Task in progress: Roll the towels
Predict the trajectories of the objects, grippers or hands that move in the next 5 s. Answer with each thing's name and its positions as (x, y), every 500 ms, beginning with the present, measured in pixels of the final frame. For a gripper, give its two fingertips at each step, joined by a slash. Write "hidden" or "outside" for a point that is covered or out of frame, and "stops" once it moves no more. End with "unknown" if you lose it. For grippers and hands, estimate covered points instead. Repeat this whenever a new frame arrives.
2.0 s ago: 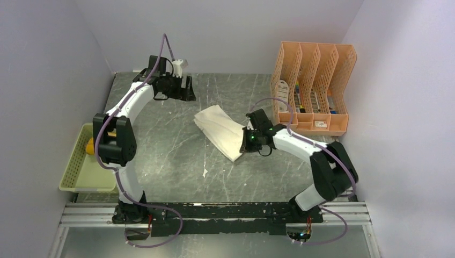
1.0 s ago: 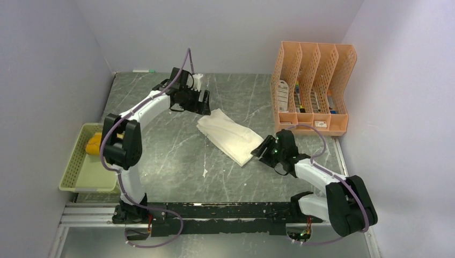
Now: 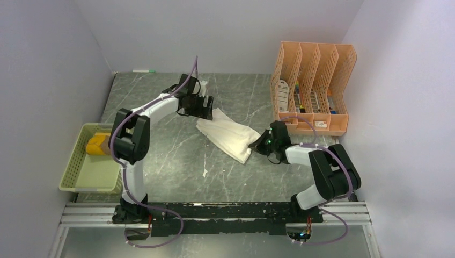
robot's left gripper: (199, 115)/(213, 119) (199, 106)/(214, 110) (212, 129)/(223, 138) (225, 133)/(233, 144) (240, 146)/(247, 157) (248, 159)/(250, 162) (252, 151)/(252, 151) (246, 153)/(246, 153) stops
robot's right gripper: (251, 146)/(251, 147) (262, 144)/(263, 144) (250, 139)/(251, 139) (245, 140)/(246, 141) (244, 141)/(245, 142) (244, 141)/(245, 142) (244, 141)/(245, 142) (244, 141)/(245, 141) (244, 124)/(259, 132) (257, 139)/(269, 147) (252, 145)/(260, 151)

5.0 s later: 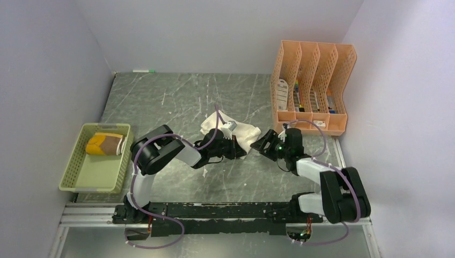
robot's left gripper: (246, 153)/(246, 153) (245, 153)/(245, 153) (245, 153)/(245, 153) (245, 153)/(245, 153) (245, 153)/(245, 153) (245, 153)/(245, 153) (245, 153)/(245, 153) (244, 153)/(244, 153) (244, 134)/(244, 134) (238, 142)/(238, 142) (238, 145)/(238, 145)
robot's right gripper: (252, 145)/(260, 151) (250, 140)/(255, 146) (251, 137)/(254, 142) (253, 139)/(254, 139) (251, 138)/(255, 141) (252, 143)/(256, 146) (249, 134)/(251, 137) (247, 135)/(247, 136) (254, 118)/(255, 118) (253, 129)/(254, 129) (245, 123)/(246, 123)

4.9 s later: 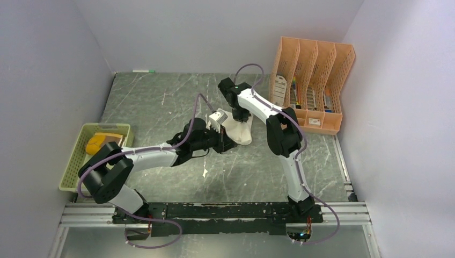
robot's left gripper: (237, 144)/(237, 144) (241, 141)/(241, 141) (253, 137)/(253, 137) (256, 140)/(256, 140) (248, 138)/(248, 138) (240, 137)/(240, 137) (237, 141)/(237, 141) (238, 142)/(238, 142) (237, 137)/(237, 137) (230, 138)/(230, 138) (214, 133)/(214, 133)
robot's right gripper: (245, 121)/(246, 121) (243, 123)/(244, 123) (243, 124)/(244, 124) (243, 124)/(244, 124) (243, 124)/(244, 124) (243, 124)/(244, 124) (228, 119)/(247, 119) (230, 95)/(247, 99) (243, 113)/(260, 117) (246, 119)/(265, 120) (257, 135)/(275, 139)

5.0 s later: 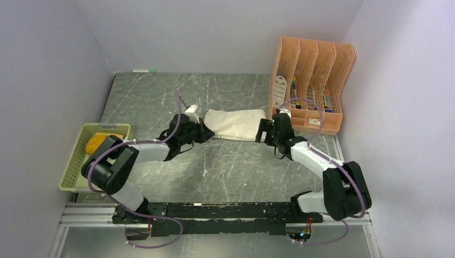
white towel: (235, 125) (235, 125) (235, 125) (233, 129) (230, 133) (224, 134) stops
robot's left gripper: (214, 133)/(214, 133) (212, 134)/(212, 134) (211, 141)/(211, 141) (213, 142)/(213, 142) (211, 122)/(211, 122) (199, 111)/(199, 111) (196, 127)/(201, 128) (199, 159)/(211, 161) (182, 153)/(195, 145) (174, 158)/(183, 144) (175, 154)/(183, 140)
robot's right gripper: (257, 136)/(275, 139) (261, 136)/(268, 139) (264, 136)/(264, 137) (249, 146)/(249, 146) (230, 159)/(230, 160) (201, 151)/(206, 164) (218, 149)/(232, 163) (242, 159)/(257, 169) (228, 160)/(244, 146) (223, 177)/(222, 157) (219, 167)/(218, 152)

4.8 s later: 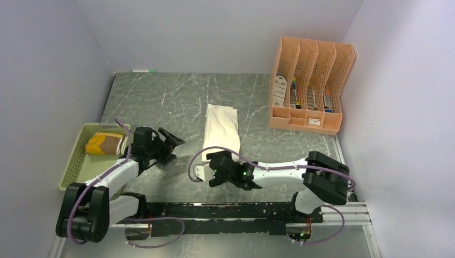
robot's left gripper: (175, 155)/(183, 141) (175, 153)/(183, 140) (176, 148)/(185, 138) (181, 144)/(190, 139) (199, 143)/(209, 142) (199, 136)/(210, 137) (202, 145)/(215, 146) (204, 139)/(213, 138) (200, 141)/(200, 141) (200, 142)/(200, 142) (205, 140)/(205, 140)
robot's right gripper: (221, 169)/(219, 152) (217, 162)/(216, 153) (215, 150)/(215, 149) (211, 150)/(211, 149) (221, 149)/(221, 148) (221, 146)/(221, 146) (220, 145)/(220, 144) (220, 143)/(220, 142) (219, 143)/(221, 135) (226, 118)/(239, 102) (216, 163)/(224, 142)

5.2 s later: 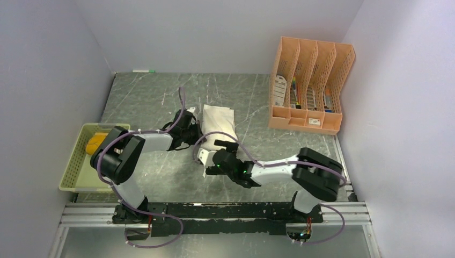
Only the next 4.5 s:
white towel: (219, 128) (219, 128) (219, 129) (217, 131) (213, 143) (212, 147) (213, 149) (213, 148) stops
robot's left gripper: (206, 140)/(206, 140) (206, 140)/(206, 140) (207, 141)/(207, 141) (188, 132)/(199, 130) (184, 132)/(194, 132) (190, 152)/(200, 153) (197, 155)/(206, 157) (204, 168)/(205, 168) (206, 173)/(206, 173) (213, 165)/(213, 165)
robot's right gripper: (219, 160)/(226, 141) (217, 150)/(222, 135) (217, 144)/(220, 136) (215, 145)/(216, 142) (207, 160)/(208, 156) (212, 163)/(212, 162) (212, 163)/(212, 163) (212, 163)/(212, 163) (212, 161)/(212, 161) (214, 153)/(215, 153)

